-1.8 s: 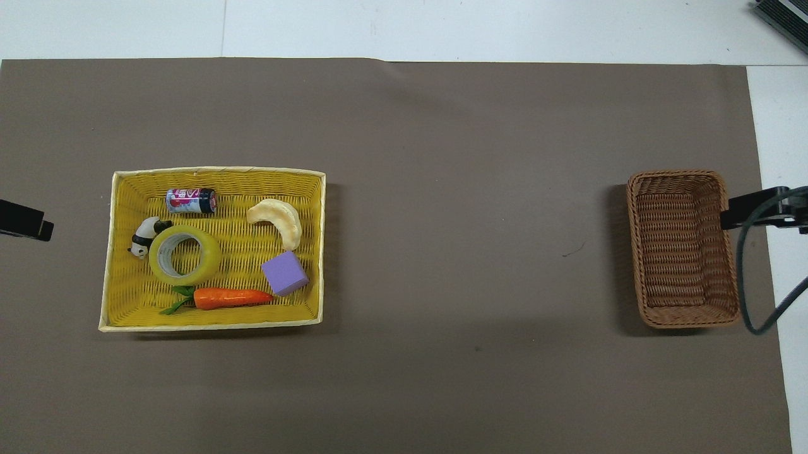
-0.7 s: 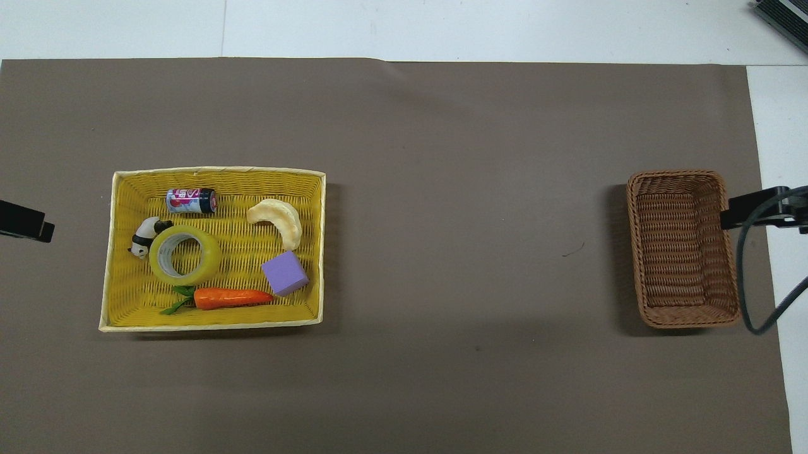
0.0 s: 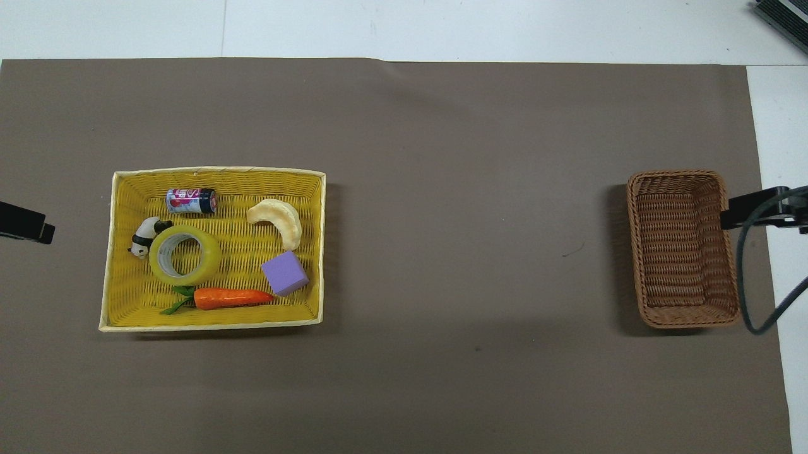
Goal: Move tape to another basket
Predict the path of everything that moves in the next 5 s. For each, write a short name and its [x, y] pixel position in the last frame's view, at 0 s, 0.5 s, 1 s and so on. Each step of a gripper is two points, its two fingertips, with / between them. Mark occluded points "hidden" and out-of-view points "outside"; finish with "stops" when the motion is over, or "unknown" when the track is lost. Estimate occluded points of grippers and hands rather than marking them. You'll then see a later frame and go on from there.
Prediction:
yellow tape roll: [184, 255] [184, 255] [184, 255] [184, 255] [184, 255] [184, 255] [184, 255] [189, 259] [176, 244] [215, 229] [287, 230]
robot's left gripper: [42, 233]/outside [43, 235]/outside [44, 241]/outside [60, 247]/outside [112, 248]/[54, 239] [140, 255]/[90, 243] [181, 250]/[143, 239] [173, 255]/[163, 251] [159, 238]/[149, 235] [163, 220]/[150, 219] [270, 235]/[258, 237]
robot's right gripper: [800, 224]/[727, 220] [800, 224]/[727, 220] [800, 224]/[727, 220] [800, 224]/[727, 220] [800, 224]/[727, 220] [800, 224]/[727, 220] [797, 224]/[724, 220] [796, 226]/[723, 222] [783, 230]/[711, 218] stops

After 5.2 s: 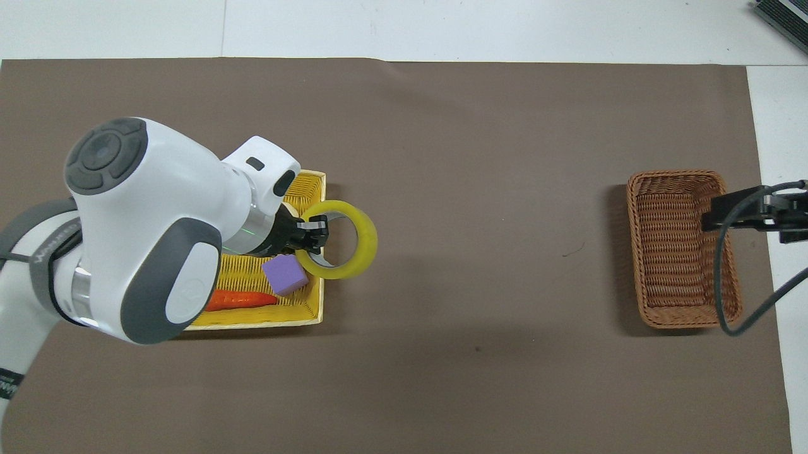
yellow tape roll: [336, 240] [440, 265] [503, 278] [525, 279] [548, 291] [557, 292] [575, 288] [633, 274] [688, 266] [683, 247] [691, 245]
robot's left gripper: [315, 245]/[303, 248] [417, 267]/[404, 270] [478, 281]/[464, 284] [500, 279]/[486, 282] [519, 291]/[505, 294] [527, 293]/[513, 296] [544, 287]/[521, 292] [553, 262]/[491, 283] [491, 222]/[437, 253] [334, 186]/[283, 203] [221, 171]/[167, 174]
robot's right gripper: [780, 233]/[707, 222] [655, 223]/[594, 218] [600, 247]/[556, 233] [595, 291]/[559, 278] [587, 296]/[550, 286] [579, 295]/[552, 290] [585, 290]/[573, 288] [650, 277]/[650, 277] [708, 267]/[708, 267] [682, 237]/[682, 237] [699, 238]/[699, 238]

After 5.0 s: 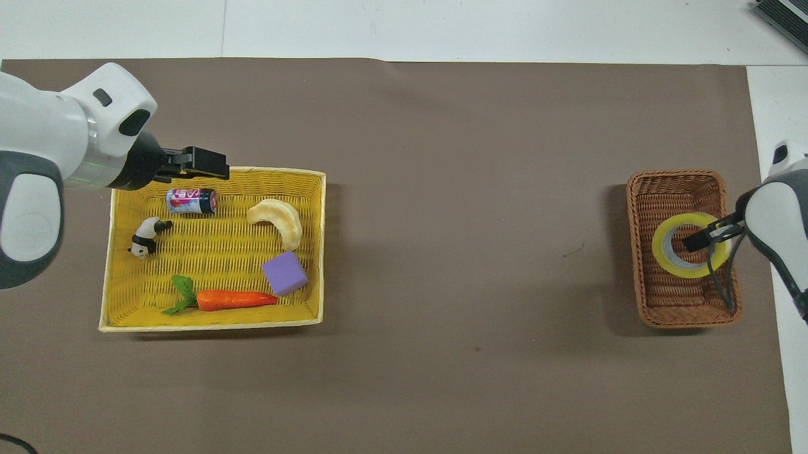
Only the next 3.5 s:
robot's left gripper: [221, 171]/[167, 174] [147, 198]/[84, 192] [110, 212]/[39, 206] [92, 211]/[21, 207] [80, 210]/[9, 208] [42, 210]/outside [51, 227]/outside [59, 234]/outside
robot's right gripper: [699, 238]/[699, 238] [704, 240]/[689, 246] [712, 209]/[668, 219] [677, 180]/[623, 187] [730, 229]/[661, 228] [749, 233]/[678, 232] [765, 208]/[692, 206] [800, 215]/[723, 212]

